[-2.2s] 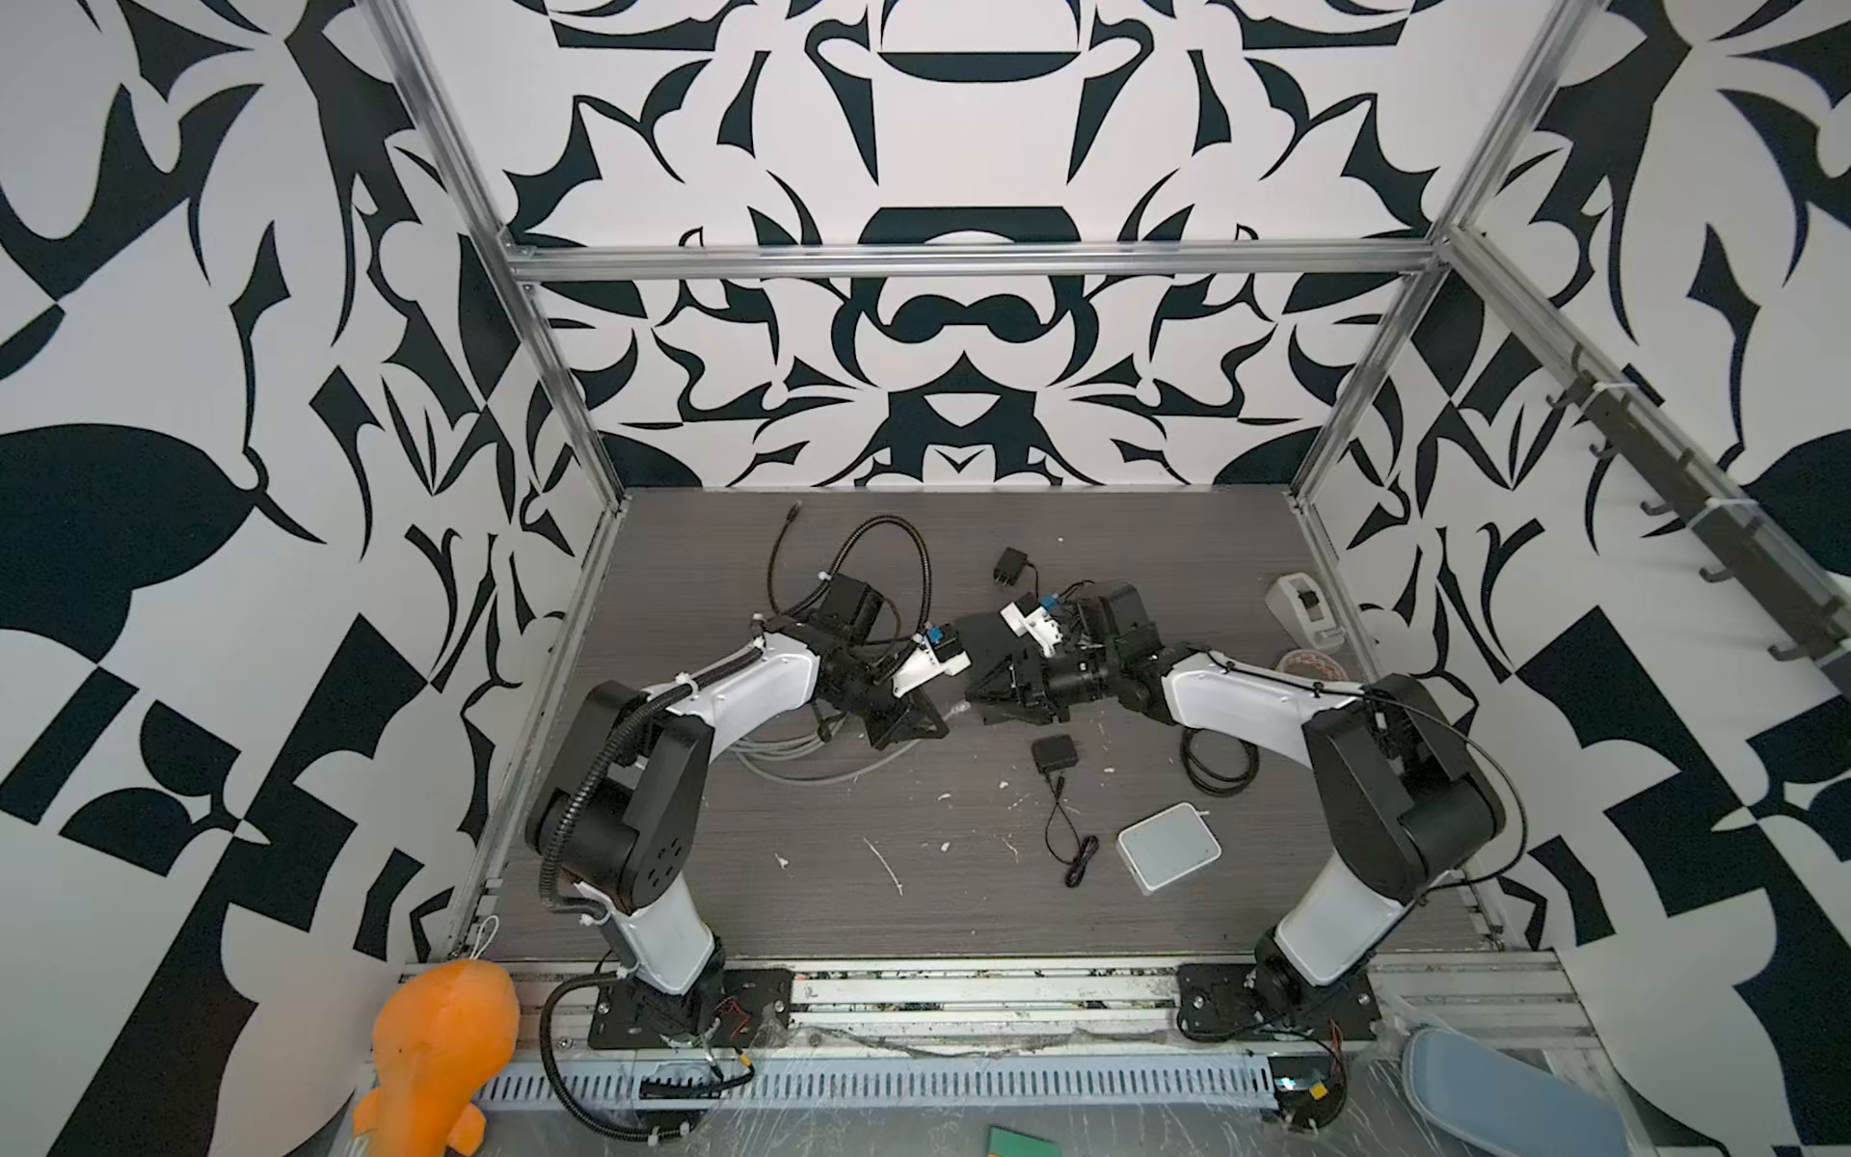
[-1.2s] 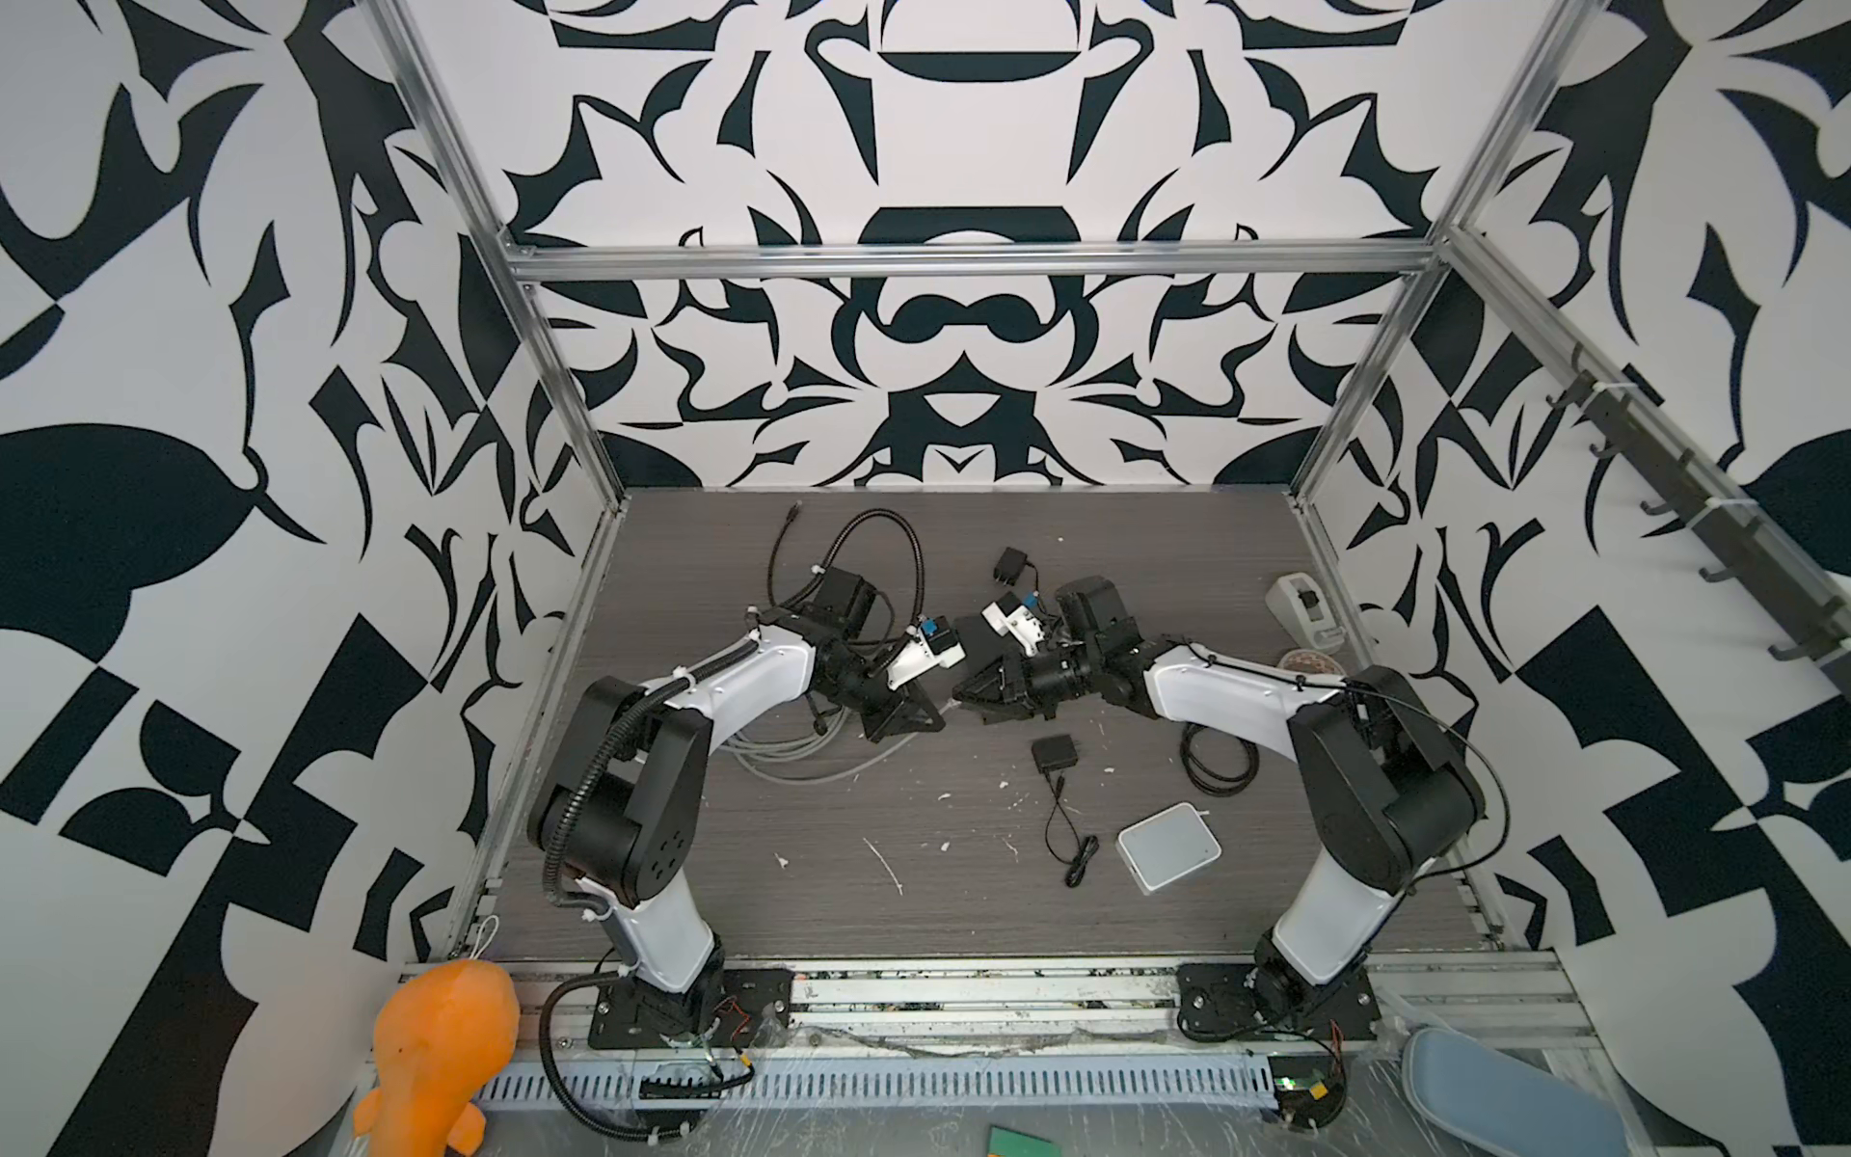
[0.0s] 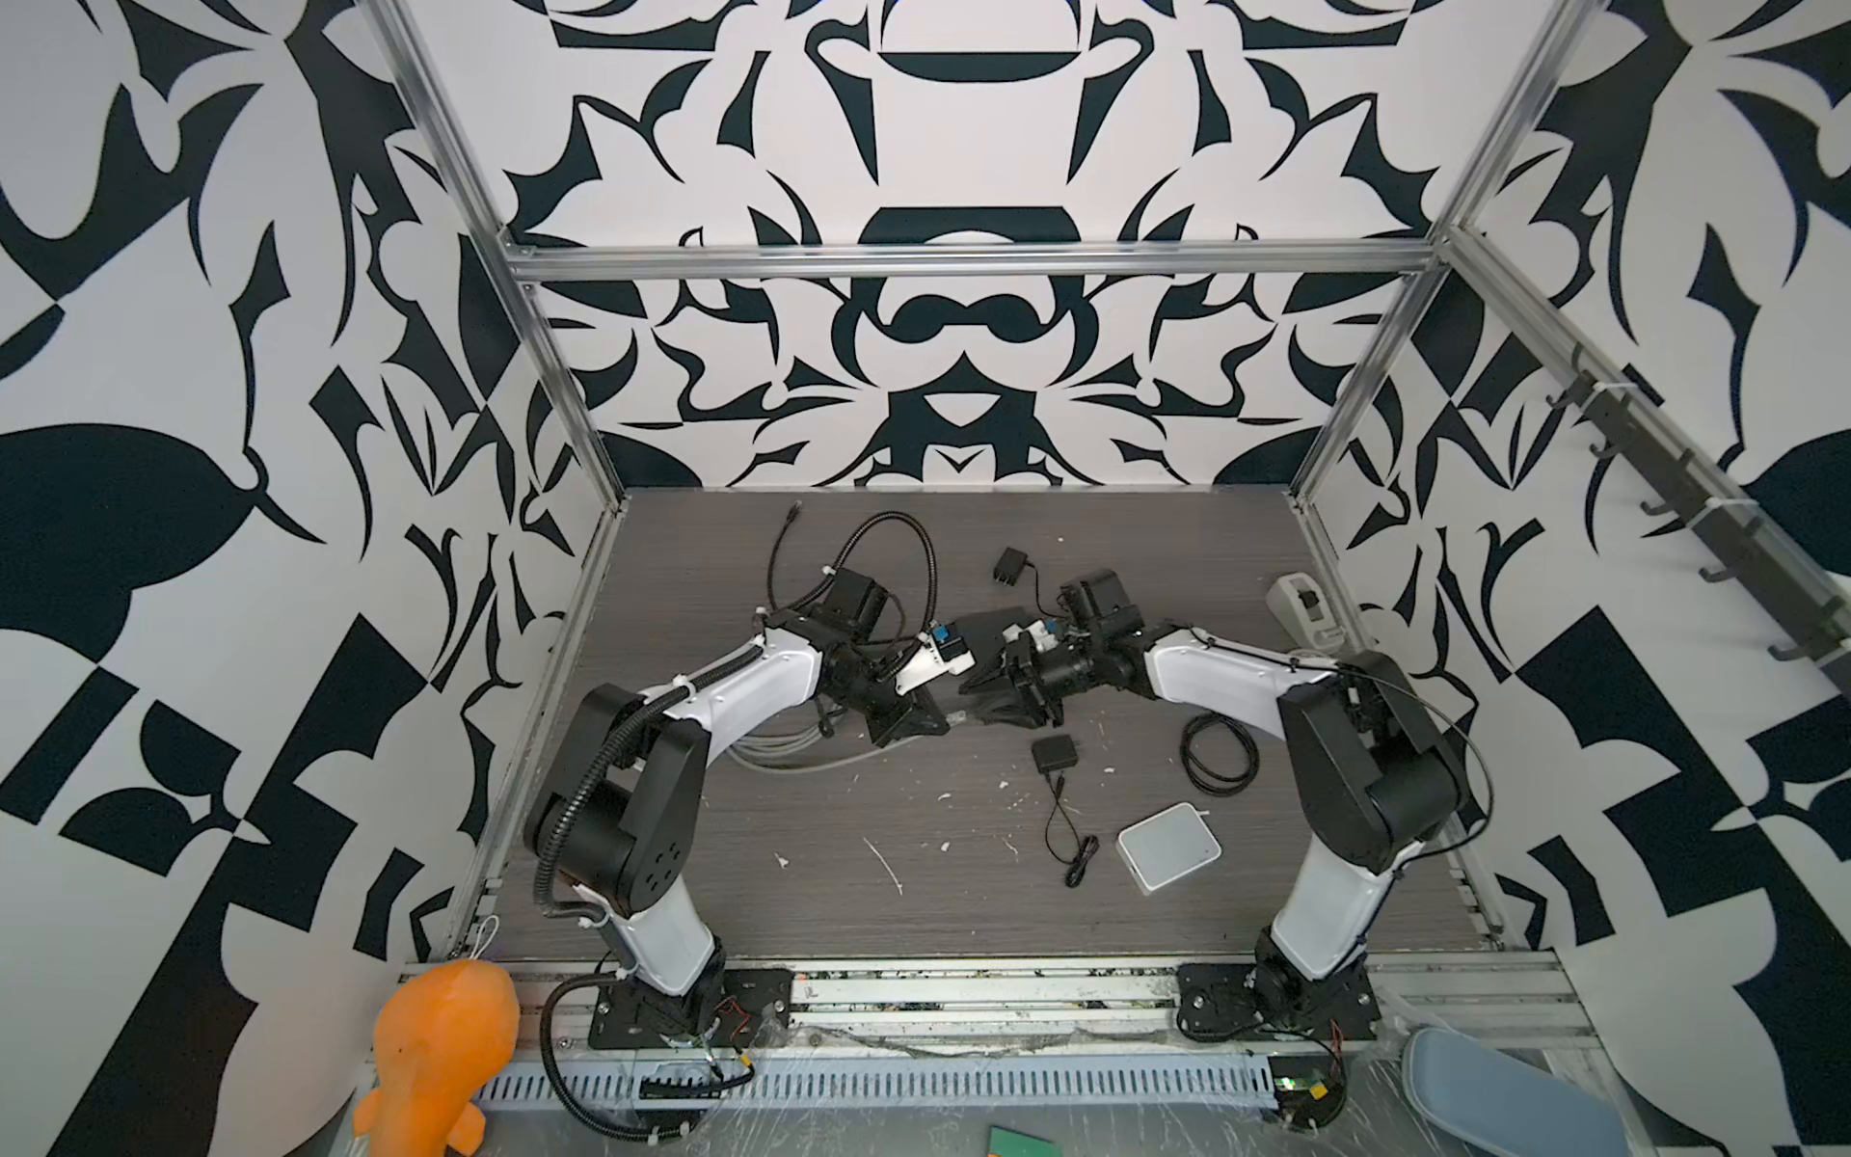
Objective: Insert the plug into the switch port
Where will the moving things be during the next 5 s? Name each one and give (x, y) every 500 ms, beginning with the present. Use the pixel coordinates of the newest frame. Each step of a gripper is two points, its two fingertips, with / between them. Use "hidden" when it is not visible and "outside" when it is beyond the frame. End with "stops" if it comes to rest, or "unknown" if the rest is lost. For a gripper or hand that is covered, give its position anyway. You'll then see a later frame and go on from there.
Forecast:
robot's right gripper: (964, 689)/(976, 712) (1014, 678)/(1025, 697) (975, 695)/(987, 713) (956, 703)/(961, 710) (957, 704)/(957, 704) (955, 698)/(961, 708) (956, 705)/(961, 711) (953, 714)/(954, 714) (956, 717)/(957, 717) (952, 707)/(952, 708) (987, 689)/(994, 705)

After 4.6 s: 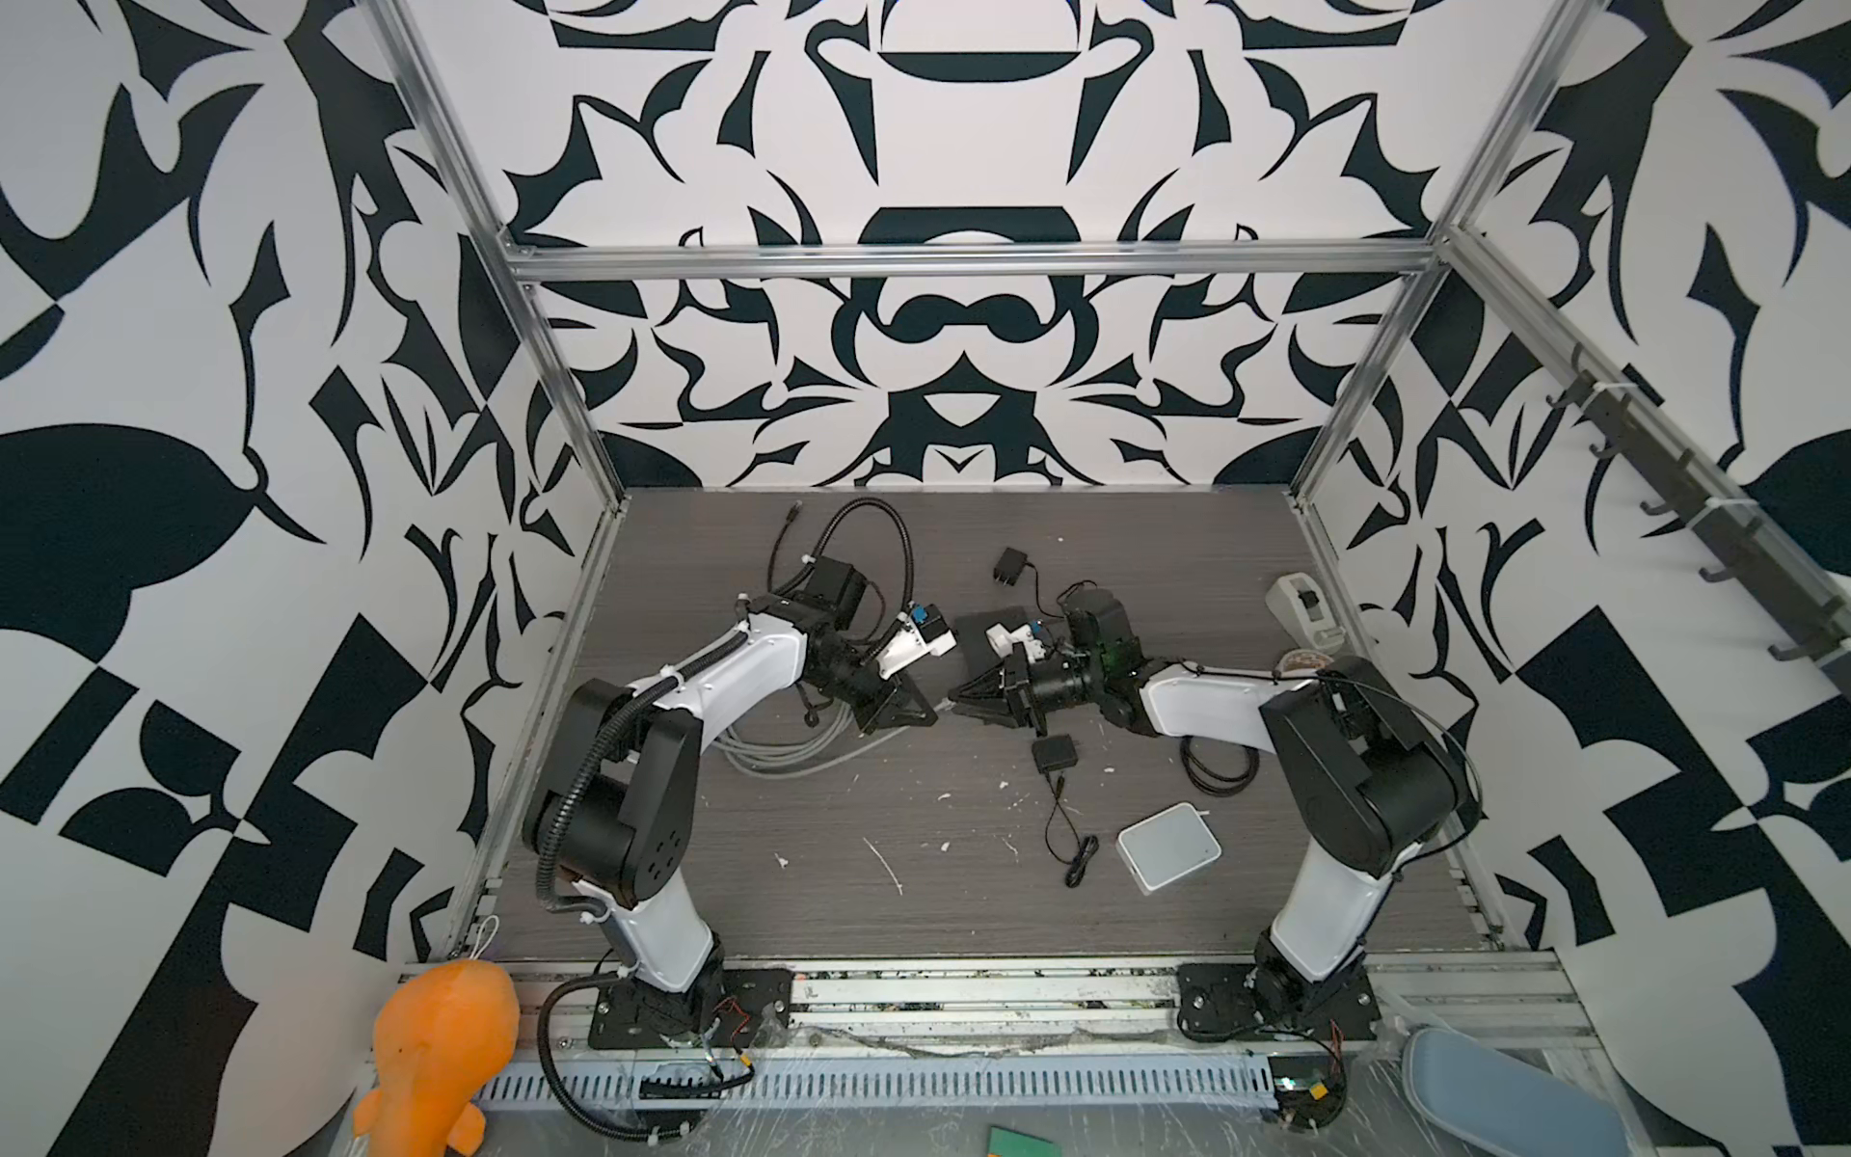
grey ethernet cable: (798, 735) (801, 729) (821, 712) (821, 714) (821, 714) (823, 724) (824, 733) (825, 738) (828, 742) (829, 753) (823, 771)
robot's left gripper: (932, 718)/(932, 719) (926, 730)/(928, 732) (951, 708)/(952, 710) (956, 707)/(958, 709) (957, 706)/(959, 708) (967, 721)/(969, 723) (966, 721)/(969, 723) (968, 721)/(970, 722) (970, 724)/(973, 725) stops
robot's right gripper: (952, 707)/(952, 708) (1013, 672)/(1021, 690) (1042, 664)/(1069, 684) (1036, 661)/(1068, 676) (1014, 668)/(1045, 671) stops

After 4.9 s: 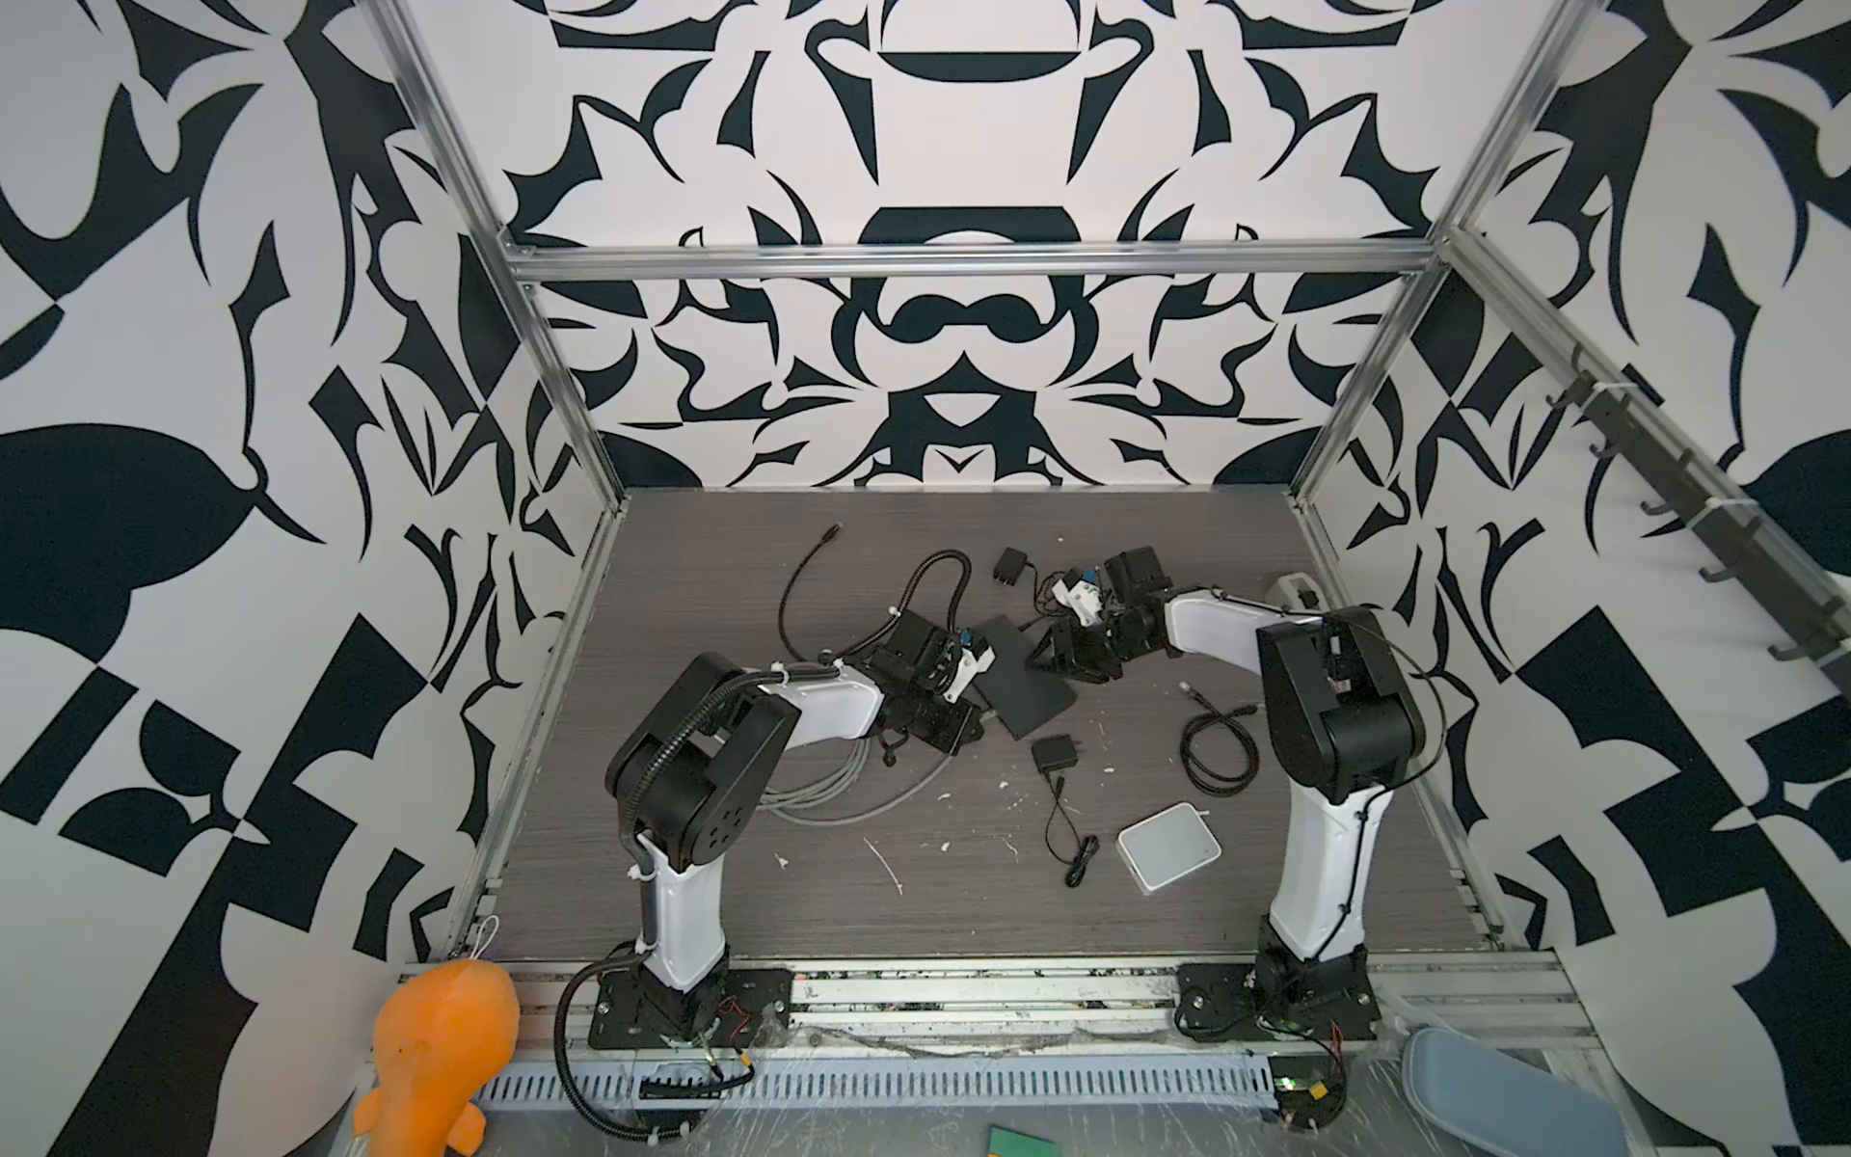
grey ethernet cable: (824, 769) (820, 776) (819, 774) (812, 765) (798, 764) (798, 764) (798, 764) (785, 736) (774, 714) (763, 711) (756, 705)
black network switch: (1018, 677) (1014, 677) (1010, 677) (1002, 679) (989, 688) (989, 688) (989, 688) (988, 682) (985, 676) (962, 671) (949, 671)
robot's left gripper: (979, 733)/(981, 734) (982, 734)/(984, 735) (981, 735)/(984, 735) (967, 733)/(970, 734) (955, 746)/(957, 746) (954, 745)/(957, 745) (954, 744)/(957, 744) (936, 707)/(948, 712) (896, 615)/(942, 643) (852, 499)/(918, 516) (858, 544)/(923, 545)
robot's right gripper: (1023, 672)/(1044, 679) (1024, 672)/(1044, 682) (1022, 681)/(1046, 686) (1011, 693)/(1033, 691) (997, 702)/(1017, 697) (996, 702)/(1015, 697) (996, 702)/(1014, 697) (1001, 703)/(1021, 706) (1001, 716)/(1027, 724) (980, 688)/(1000, 700) (991, 671)/(1017, 691)

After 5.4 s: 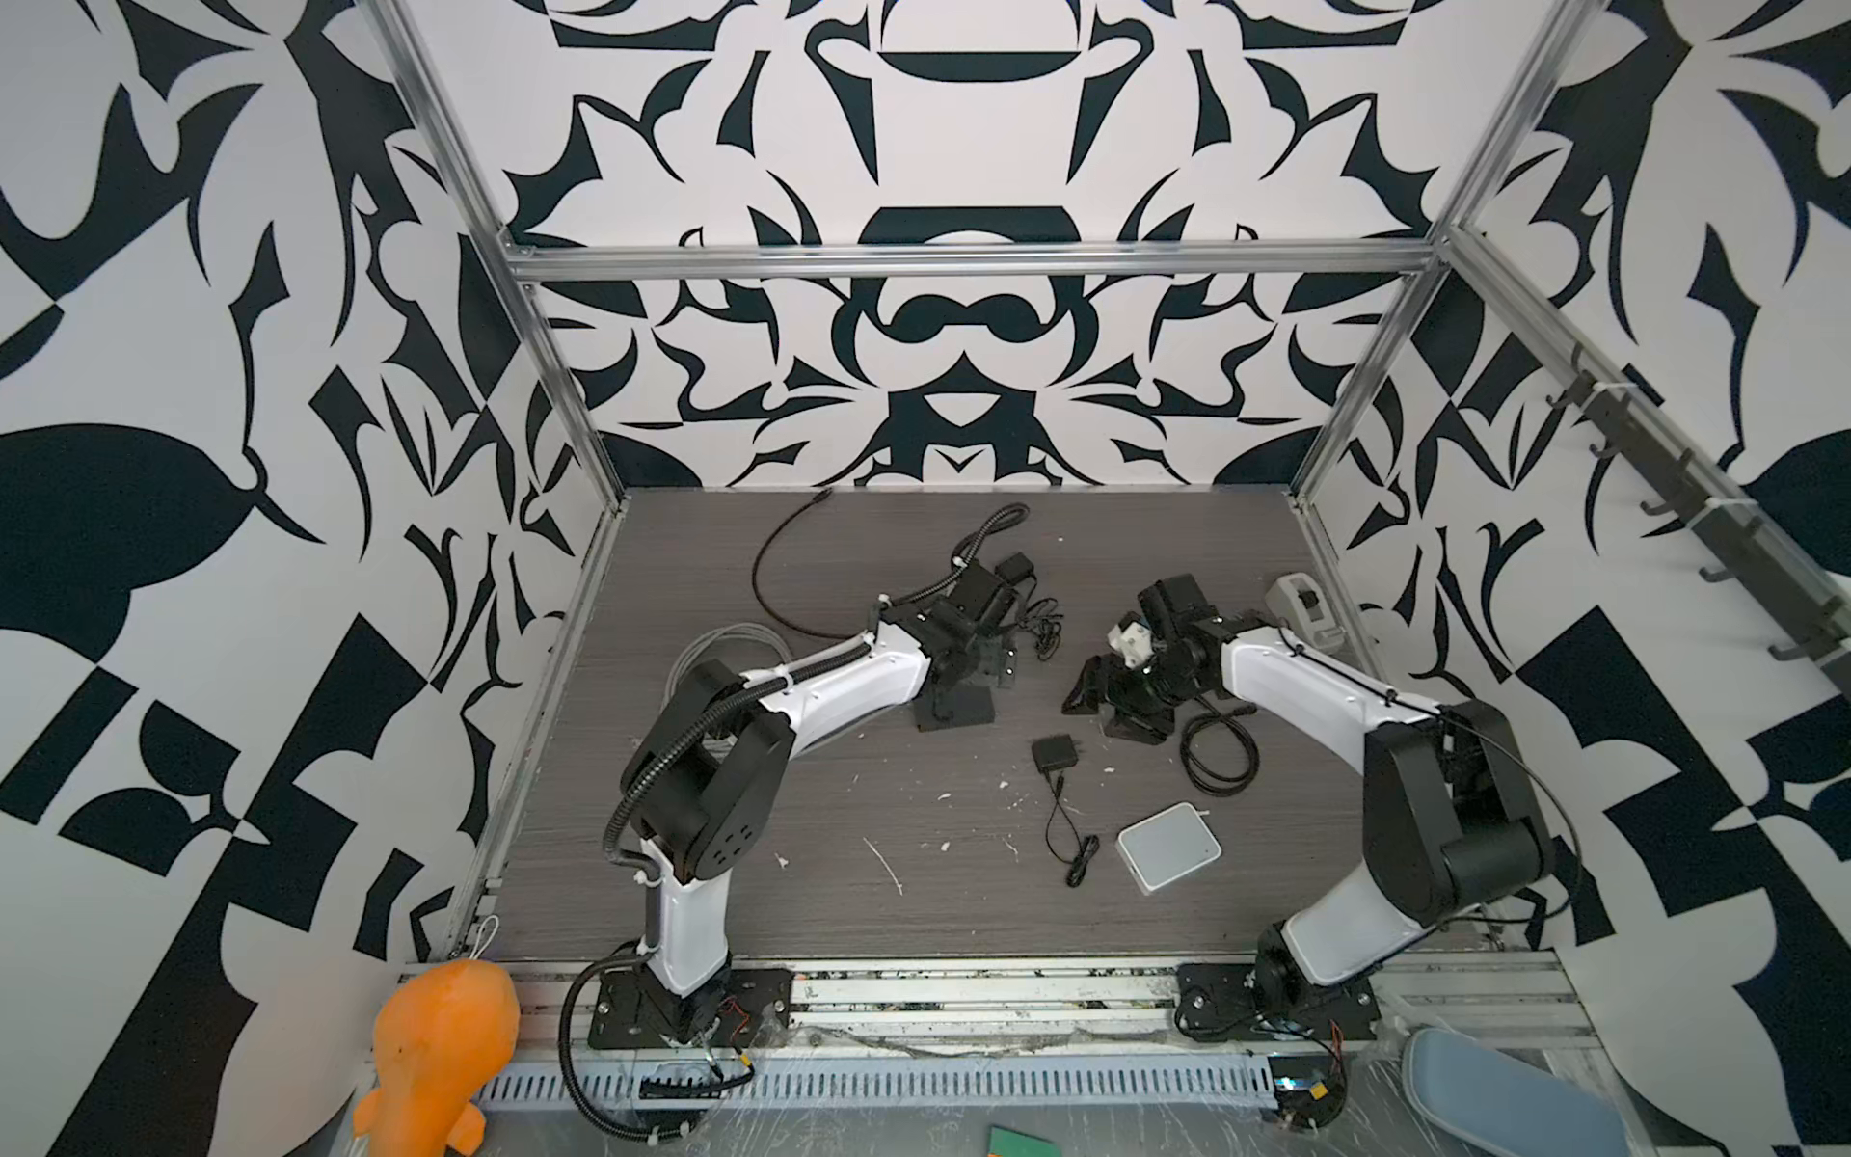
white network switch: (1168, 848) (1168, 848) (1166, 843) (1124, 774) (1096, 738) (1079, 738) stops
black power adapter with cord: (1061, 793) (1061, 793) (1061, 793) (1060, 793) (1060, 793) (1055, 795) (1053, 795) (1052, 796) (1046, 794) (1031, 777) (1026, 774)
robot's left gripper: (933, 650)/(998, 656) (982, 706)/(1047, 722) (989, 686)/(1057, 706) (993, 662)/(1062, 683) (1017, 671)/(1056, 680) (1011, 702)/(1047, 709) (984, 699)/(1016, 706) (974, 692)/(1006, 698) (969, 694)/(1000, 699) (995, 705)/(1020, 701) (1011, 732)/(1029, 726)
robot's right gripper: (1065, 709)/(1105, 730) (1139, 775)/(1201, 797) (1144, 837)/(1218, 889) (1112, 786)/(1160, 838) (1083, 705)/(1133, 733) (1043, 686)/(1081, 708) (1088, 742)/(1110, 753) (1045, 812)/(1062, 815) (1047, 826)/(1047, 826) (1027, 786)/(1028, 786) (1025, 777)/(1026, 776)

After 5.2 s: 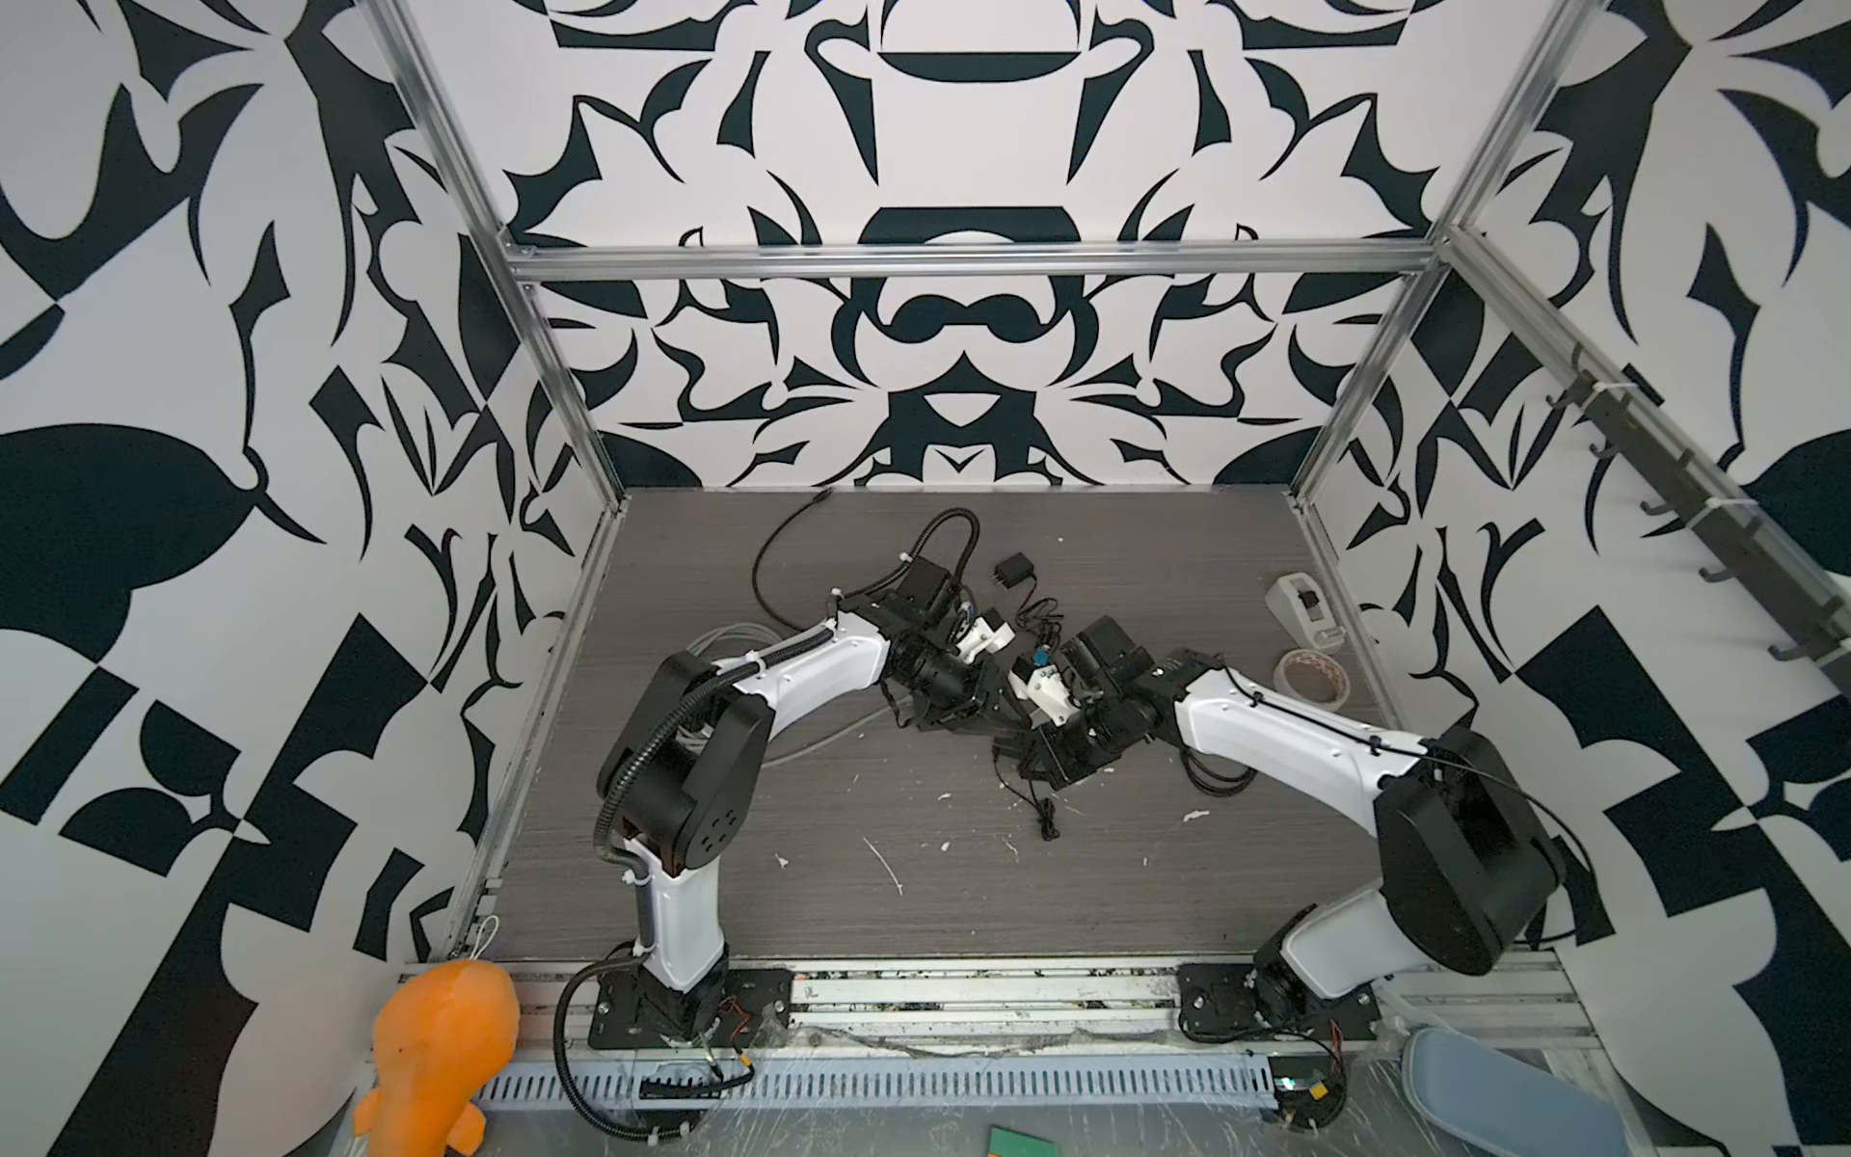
robot's right gripper: (1025, 776)/(1025, 776) (1027, 775)/(1027, 774) (1016, 746)/(1033, 739) (1011, 740)/(1022, 736) (1008, 746)/(1017, 742) (1013, 757)/(1014, 757) (1021, 771)/(1022, 771) (1019, 765)/(1019, 765) (1019, 769)/(1019, 769) (1016, 756)/(1025, 751) (1010, 749)/(1015, 746)

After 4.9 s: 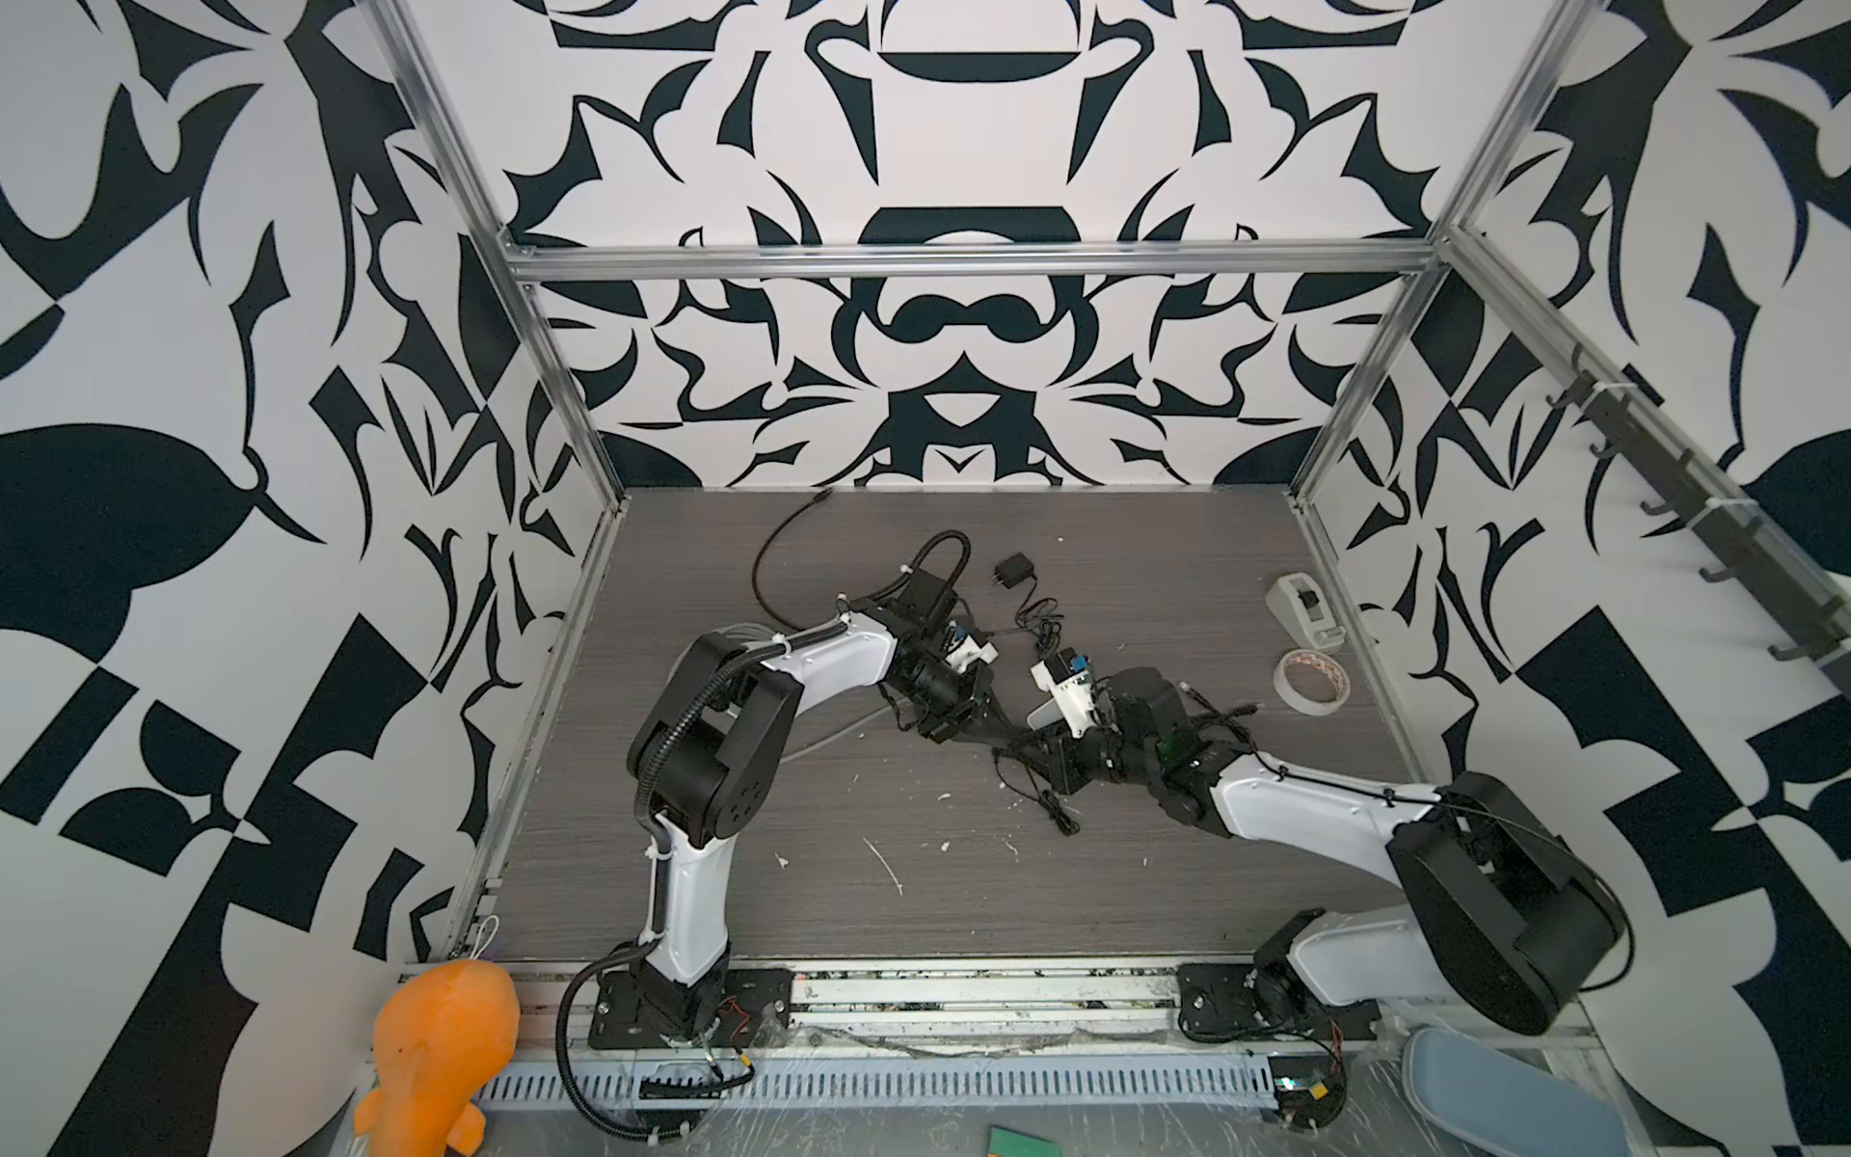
white network switch: (1067, 735) (1067, 735) (1067, 735) (1067, 735) (1067, 735) (1047, 723) (1050, 720) (1050, 720) (1044, 717) (1041, 712) (1032, 706)
black power adapter with cord: (1030, 772) (1030, 772) (1032, 775) (1058, 789) (1075, 799) (1064, 793) (1061, 790) (1056, 790) (1056, 790) (1053, 787) (1032, 781)
robot's left gripper: (1009, 741)/(1013, 738) (1009, 737)/(1012, 735) (998, 737)/(1017, 726) (1016, 670)/(1040, 666) (1029, 672)/(1054, 671) stops
robot's right gripper: (1010, 748)/(1017, 745) (1011, 753)/(1015, 750) (1025, 757)/(1025, 757) (1095, 762)/(1096, 762) (1125, 794)/(1126, 794) (1074, 781)/(1074, 781) (1084, 771)/(1084, 771) (1071, 778)/(1072, 778) (1073, 770)/(1074, 770) (1071, 761)/(1072, 760) (1049, 760)/(1050, 759)

